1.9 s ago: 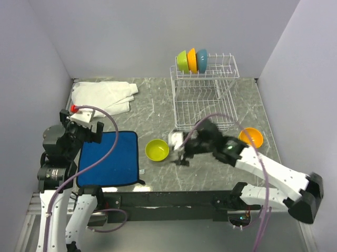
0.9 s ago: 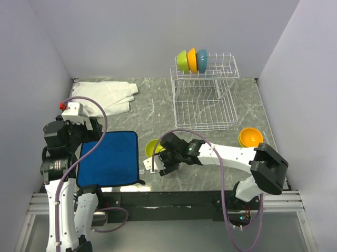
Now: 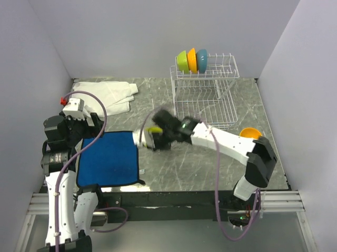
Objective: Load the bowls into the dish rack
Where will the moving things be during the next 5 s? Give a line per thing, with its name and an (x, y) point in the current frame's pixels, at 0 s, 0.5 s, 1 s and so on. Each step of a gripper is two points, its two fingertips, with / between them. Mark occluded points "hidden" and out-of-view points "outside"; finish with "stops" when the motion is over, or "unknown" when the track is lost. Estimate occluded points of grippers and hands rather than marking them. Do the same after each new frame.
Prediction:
lime green bowl: (156, 136) (185, 53) (199, 53) (214, 53) (216, 53) (215, 56) (212, 59) (211, 60) stops
robot's left gripper: (86, 121)/(105, 122) (118, 101)/(132, 110) (130, 100)/(140, 112) (131, 103)/(140, 115) (131, 104)/(139, 117) (133, 109)/(140, 122) (134, 110)/(141, 123) (137, 112)/(144, 126) (139, 111)/(146, 124) (141, 112)/(147, 126) (144, 112)/(151, 126)
robot's right gripper: (154, 148)/(154, 148) (186, 56)/(186, 56) (215, 48)/(215, 48) (217, 49)/(217, 49) (222, 47)/(222, 47) (219, 53)/(219, 53) (213, 55)/(213, 55) (212, 57)/(212, 57) (211, 56)/(211, 56) (210, 58)/(210, 58) (213, 56)/(212, 58)

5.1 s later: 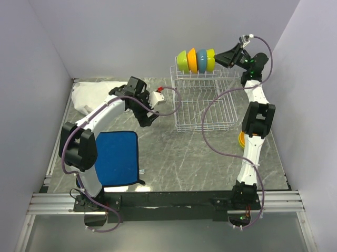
lime green bowl: (209, 60) (210, 61) (210, 61) (210, 61) (210, 61) (209, 61) (196, 62) (184, 64) stops
white wire dish rack: (204, 92) (204, 92) (204, 92) (204, 92) (204, 92) (203, 93) (192, 95) (182, 96) stops
green bowl: (183, 61) (183, 61) (183, 61) (183, 61) (183, 61) (182, 60) (169, 63) (157, 65) stops
orange bowl: (192, 60) (192, 60) (192, 60) (192, 60) (192, 60) (191, 60) (178, 62) (166, 64) stops
blue bowl: (201, 61) (201, 61) (202, 61) (202, 61) (202, 61) (201, 61) (187, 63) (176, 64) stops
robot's left gripper: (144, 111)/(151, 125) (153, 95)/(164, 105) (160, 95)/(173, 100) (165, 101)/(175, 104) (174, 104)/(176, 105) (172, 103)/(172, 103) (162, 105)/(162, 105) (150, 109)/(153, 109) (142, 101)/(154, 105) (128, 108)/(142, 114) (123, 108)/(137, 114)
robot's right gripper: (214, 56)/(214, 59) (231, 56)/(231, 58) (237, 75)/(244, 76) (232, 106)/(239, 106) (231, 108)/(238, 109) (229, 110)/(229, 110) (218, 110)/(219, 109) (209, 111)/(209, 110) (208, 106)/(215, 104) (234, 137)/(241, 134) (237, 142)/(243, 140)

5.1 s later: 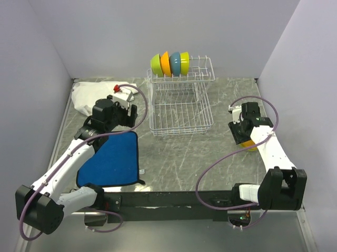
orange bowl: (251, 138) (251, 138) (251, 138) (251, 138) (251, 138) (246, 122) (236, 94) (223, 66) (207, 55) (201, 58) (196, 59)
robot's left gripper: (123, 108)/(137, 114) (123, 110)/(137, 115) (124, 110)/(139, 116) (124, 110)/(140, 116) (121, 108)/(136, 113) (119, 108)/(135, 112) (121, 105)/(136, 110) (120, 104)/(135, 111) (115, 103)/(129, 114) stops
robot's right gripper: (237, 142)/(243, 140) (237, 141)/(242, 139) (239, 139)/(241, 139) (240, 139)/(241, 139) (240, 141)/(242, 140) (242, 140)/(242, 140) (248, 100)/(248, 100) (220, 66)/(220, 66) (214, 47)/(214, 47) (207, 56)/(207, 56) (198, 59)/(198, 59)

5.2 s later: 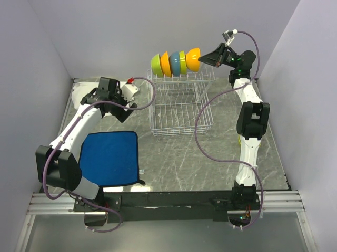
lime green bowl: (250, 140) (250, 140) (250, 140) (250, 140) (250, 140) (250, 140) (250, 140) (250, 140) (251, 140) (246, 119) (234, 80)
robot's left gripper: (115, 103)/(127, 116) (120, 105)/(131, 119) (122, 107)/(133, 121) (123, 106)/(135, 120) (123, 106)/(134, 119) (118, 99)/(133, 110) (115, 98)/(131, 108) (116, 102)/(132, 111) (114, 102)/(131, 110) (115, 101)/(132, 109) (119, 102)/(134, 111)
robot's right gripper: (198, 59)/(198, 59) (198, 61)/(198, 61) (200, 62)/(200, 62) (200, 65)/(199, 66) (212, 64)/(211, 67) (225, 60)/(233, 60) (234, 129)/(248, 121) (239, 146)/(245, 141) (241, 146)/(244, 143) (244, 131)/(244, 131) (234, 82)/(234, 82)

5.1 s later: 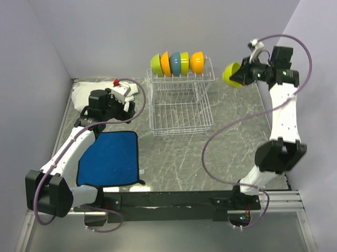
lime green bowl: (233, 75) (221, 60) (214, 57) (210, 58) (209, 59) (208, 60) (208, 61) stops
robot's left gripper: (120, 103)/(135, 112) (121, 108)/(133, 122) (121, 108)/(132, 122) (120, 109)/(130, 122) (124, 107)/(133, 121) (128, 105)/(137, 119) (140, 104)/(152, 116) (147, 107)/(155, 111) (145, 108)/(153, 111) (148, 112)/(151, 114) (145, 110)/(147, 111)
robot's right gripper: (230, 77)/(230, 77) (223, 60)/(223, 60) (220, 52)/(220, 52) (216, 56)/(216, 56) (213, 59)/(213, 59) (212, 59)/(212, 59) (213, 60)/(213, 60) stops

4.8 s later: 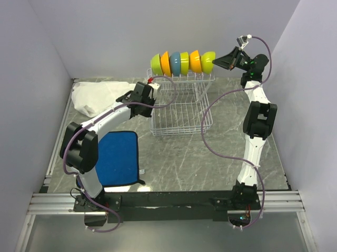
lime green bowl: (183, 64) (180, 63) (176, 64) stops
orange bowl: (195, 62) (192, 62) (189, 64) stops
lime green bowl: (208, 62) (204, 64) (200, 64) (200, 64) (199, 65) (200, 65) (200, 65) (200, 65) (198, 64) stops
white wire dish rack: (181, 96) (176, 96) (170, 96) stops
green bowl: (156, 65) (154, 62) (151, 61) stops
orange bowl: (165, 64) (162, 62) (159, 62) stops
blue bowl: (175, 64) (172, 63) (169, 63) stops
robot's left gripper: (149, 112)/(150, 113) (142, 109)/(143, 109) (136, 107)/(137, 107) (131, 105)/(137, 108) (126, 105)/(139, 111) (125, 104)/(140, 111) (124, 104)/(139, 112) (126, 104)/(141, 112) (126, 104)/(141, 112) (127, 106)/(142, 114) (129, 106)/(144, 115)
robot's right gripper: (213, 62)/(213, 62) (209, 62)/(209, 62) (205, 62)/(205, 62) (205, 62)/(205, 62) (203, 63)/(203, 63) (203, 64)/(203, 64) (203, 65)/(203, 65) (204, 63)/(204, 63) (201, 62)/(201, 62) stops

